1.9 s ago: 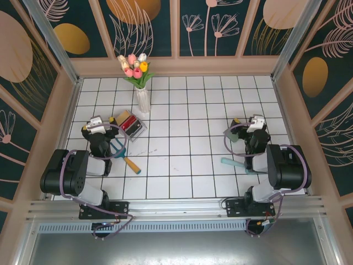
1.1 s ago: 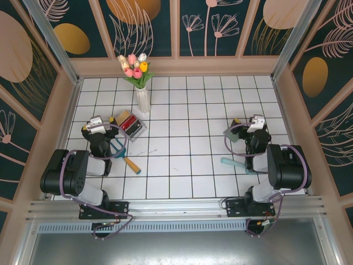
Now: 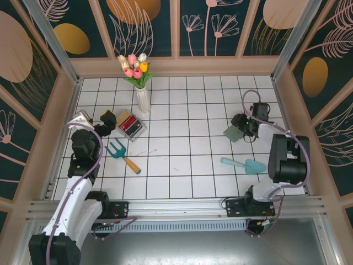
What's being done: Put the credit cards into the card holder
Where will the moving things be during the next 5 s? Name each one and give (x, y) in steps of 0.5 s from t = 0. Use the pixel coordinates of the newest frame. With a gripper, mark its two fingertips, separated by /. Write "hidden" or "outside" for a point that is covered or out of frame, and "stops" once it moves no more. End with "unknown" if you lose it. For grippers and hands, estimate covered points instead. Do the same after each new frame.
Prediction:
green card holder wallet: (236, 131) (211, 131) (174, 157) (176, 160) stops
robot's left gripper: (91, 119)/(108, 111) (113, 123)/(127, 117) (141, 138)/(149, 134) (158, 153)/(167, 150) (168, 159)/(175, 157) (171, 162)/(174, 161) (172, 160)/(173, 159) (170, 159)/(171, 159) stops
robot's right gripper: (234, 121)/(242, 126) (206, 125)/(212, 127) (168, 154)/(173, 154) (181, 156)/(187, 156) (183, 159)/(188, 160) (182, 159)/(188, 160) (180, 157)/(187, 158) (176, 159)/(182, 159) (198, 153)/(200, 153) (182, 149)/(194, 151) (187, 157)/(189, 157)

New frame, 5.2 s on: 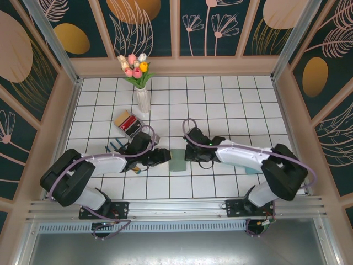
clear box of cards: (131, 125) (131, 125) (131, 125) (131, 125) (131, 125) (131, 126) (138, 127) (145, 129) (153, 132) (173, 137) (183, 137)
orange credit card with black stripe: (123, 118) (123, 118) hidden hidden (123, 118) (124, 119) (131, 120) (139, 121) (149, 122) (175, 128) (190, 130)
robot's left gripper: (165, 159)/(171, 157) (163, 151)/(172, 148) (163, 156)/(171, 154) (144, 134)/(157, 130) (107, 134)/(118, 121) (117, 125)/(126, 112) (129, 124)/(137, 114) (132, 124)/(141, 115) (145, 126)/(153, 118) (174, 122)/(183, 115) (190, 115)/(201, 109)
robot's right gripper: (190, 155)/(191, 155) (179, 150)/(180, 150) (182, 150)/(183, 151) (185, 141)/(197, 143) (164, 129)/(176, 131) (161, 126)/(173, 129) (160, 123)/(170, 126) (149, 113)/(157, 116) (160, 129)/(167, 131) (178, 141)/(186, 144) (194, 135)/(203, 140)

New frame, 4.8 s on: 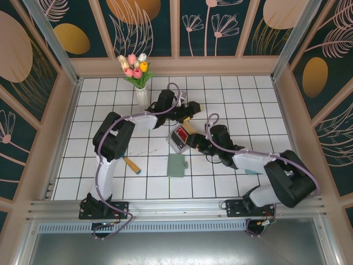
orange credit card with black stripe: (190, 130) (190, 130) (190, 131) (191, 131) (191, 131) (192, 131) (192, 131) (192, 130) (192, 129) (190, 125) (186, 119)
robot's left gripper: (192, 116)/(201, 109) (168, 120)/(182, 114) (164, 140)/(173, 133) (165, 142)/(174, 136) (166, 142)/(174, 136) (166, 142)/(173, 137) (167, 141)/(174, 136) (167, 141)/(174, 136) (167, 141)/(174, 136) (164, 141)/(173, 135) (169, 126)/(176, 119)
robot's right gripper: (187, 139)/(194, 144) (200, 124)/(211, 128) (186, 125)/(198, 122) (187, 127)/(198, 123) (188, 128)/(199, 122) (190, 127)/(200, 121) (191, 126)/(198, 121) (192, 124)/(196, 121) (191, 122)/(192, 122) (190, 118)/(190, 118) (190, 115)/(191, 115)

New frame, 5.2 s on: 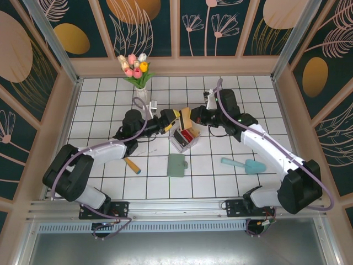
orange credit card with black stripe: (185, 119) (181, 117) (181, 116) (181, 116) (180, 116) (180, 116) (180, 116) (180, 117) (177, 119) (173, 122) (172, 123)
orange credit card with black stripe: (185, 119) (182, 116) (181, 116) (182, 116) (183, 114) (185, 113) (186, 113) (190, 111) (192, 115) (190, 123) (193, 127)
robot's left gripper: (175, 122)/(179, 115) (181, 117)/(181, 115) (181, 116)/(181, 116) (181, 116)/(181, 115) (181, 116)/(181, 115) (181, 115)/(181, 115) (181, 116)/(181, 115) (181, 116)/(181, 115) (174, 118)/(174, 118) (171, 121)/(171, 121) (171, 123)/(171, 122)
robot's right gripper: (189, 115)/(190, 115) (187, 113)/(187, 113) (184, 115)/(186, 116) (185, 115)/(186, 115) (186, 114)/(187, 114) (189, 111)/(190, 112) (190, 112)/(191, 112) (195, 110)/(195, 110) (202, 109)/(202, 109) (192, 122)/(192, 122) (192, 122)/(193, 122)

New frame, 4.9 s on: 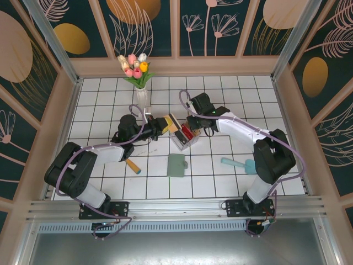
orange credit card with black stripe: (172, 123) (173, 123) (173, 121) (174, 120) (174, 118) (176, 117) (179, 115) (190, 114) (194, 141) (184, 156) (182, 162)
robot's left gripper: (171, 123)/(171, 122) (172, 122)/(172, 122) (172, 122)/(172, 122) (175, 121)/(175, 121) (175, 118)/(175, 118) (175, 117)/(175, 116) (175, 117)/(175, 116) (174, 119)/(174, 116) (163, 140)/(169, 136) (157, 156)/(165, 153) (158, 158)/(166, 155)
robot's right gripper: (193, 122)/(193, 121) (191, 126)/(194, 125) (192, 125)/(198, 122) (185, 109)/(192, 109) (178, 118)/(181, 118) (181, 116)/(181, 116) (183, 115)/(184, 115) (194, 114)/(194, 114) (198, 140)/(198, 140) (186, 158)/(186, 158) (190, 159)/(190, 160)

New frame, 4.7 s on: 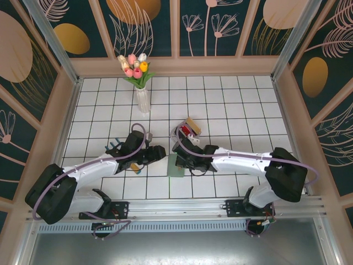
orange credit card with black stripe: (180, 162) (183, 161) (185, 160) (187, 159) (186, 159) (185, 159) (186, 159) (189, 160) (191, 161) (188, 160) (186, 160)
robot's left gripper: (158, 157)/(165, 154) (159, 160)/(167, 157) (166, 162)/(172, 160) (168, 161)/(175, 159) (168, 156)/(178, 153) (170, 157)/(174, 155) (171, 154)/(171, 154) (170, 154)/(171, 154) (169, 154)/(169, 154) (168, 154)/(168, 153) (165, 154)/(166, 154)
robot's right gripper: (183, 159)/(183, 159) (193, 160)/(193, 160) (192, 160)/(192, 160) (187, 157)/(187, 157) (182, 155)/(182, 155) (179, 154)/(180, 154) (189, 156)/(190, 156) (195, 157)/(195, 157) (194, 159)/(194, 159) (192, 159)/(192, 159) (188, 158)/(188, 158)

